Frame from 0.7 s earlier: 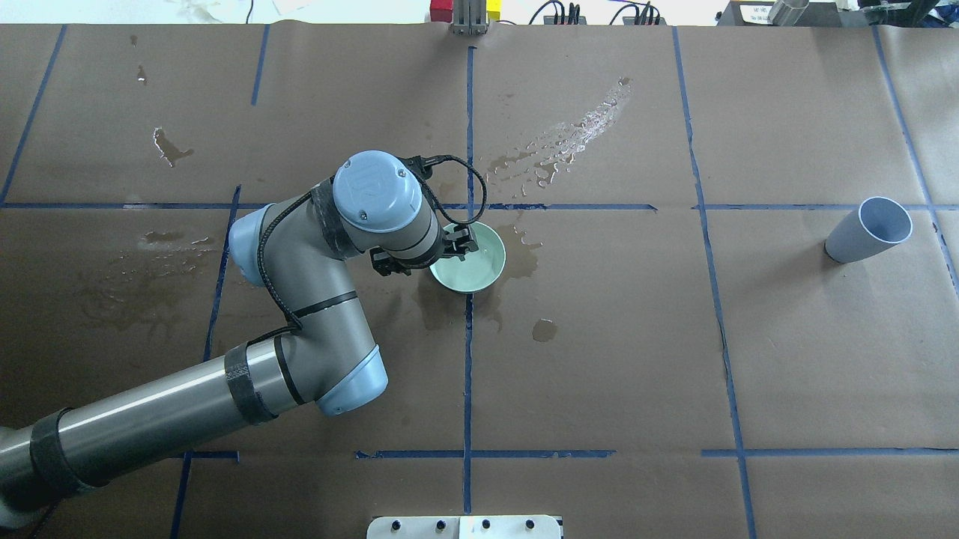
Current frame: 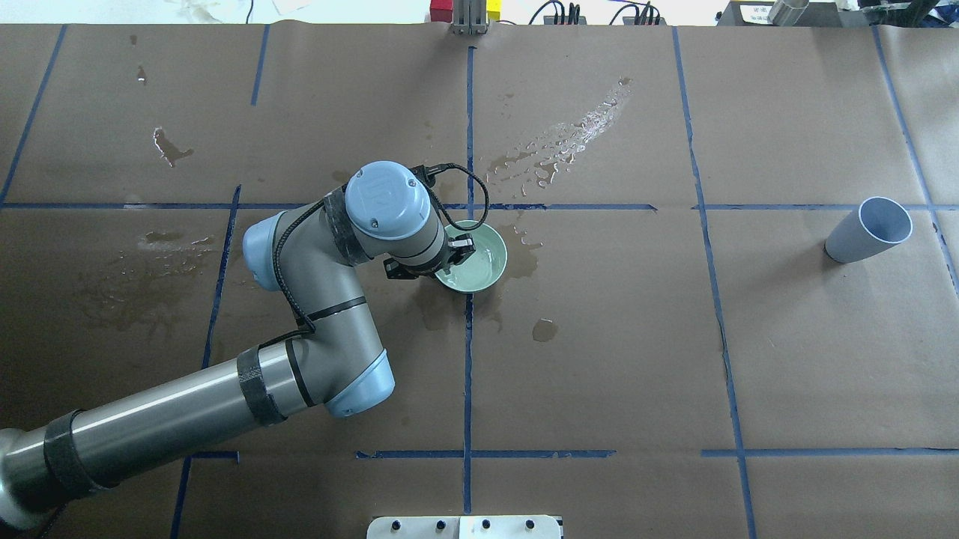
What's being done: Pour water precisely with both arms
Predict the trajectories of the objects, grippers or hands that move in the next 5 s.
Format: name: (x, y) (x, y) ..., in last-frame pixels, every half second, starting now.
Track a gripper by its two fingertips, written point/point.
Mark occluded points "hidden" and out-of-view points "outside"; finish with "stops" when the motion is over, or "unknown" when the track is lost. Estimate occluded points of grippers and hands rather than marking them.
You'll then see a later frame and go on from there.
light green bowl: (468, 258) (422, 233) (377, 208) (332, 183) (213, 185) (90, 202) (55, 225) (67, 241) (83, 254) (94, 262) (94, 262)
robot's left gripper: (431, 272)/(444, 268) (434, 260)/(435, 259) (392, 226)/(393, 225) (302, 193)/(303, 193) (182, 187)/(184, 187) (66, 202)/(67, 202) (26, 229)/(27, 229) (41, 241)/(42, 241) (62, 256)/(63, 257) (61, 254)/(77, 256) (37, 233)/(76, 241)

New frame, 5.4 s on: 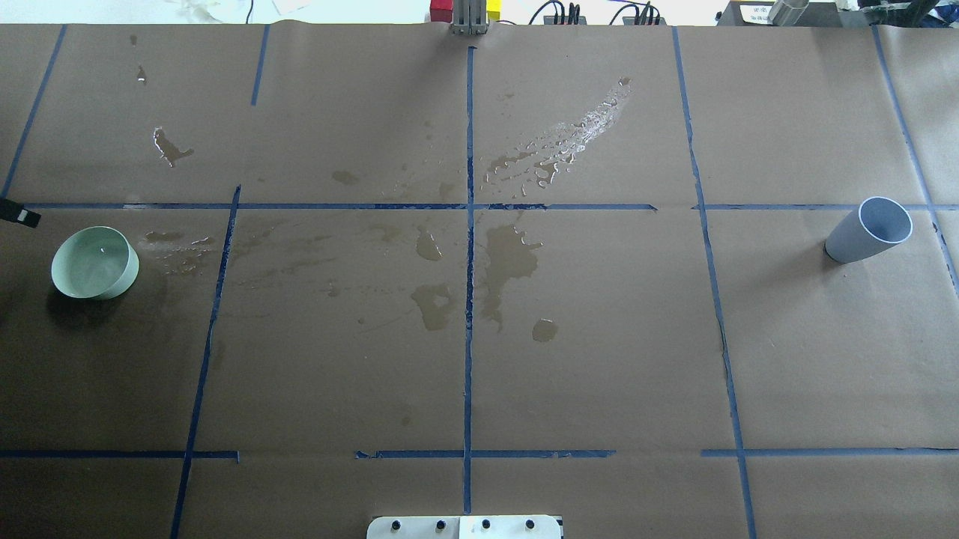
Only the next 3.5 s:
robot's left gripper: outside/(35, 222) outside outside outside outside outside outside outside

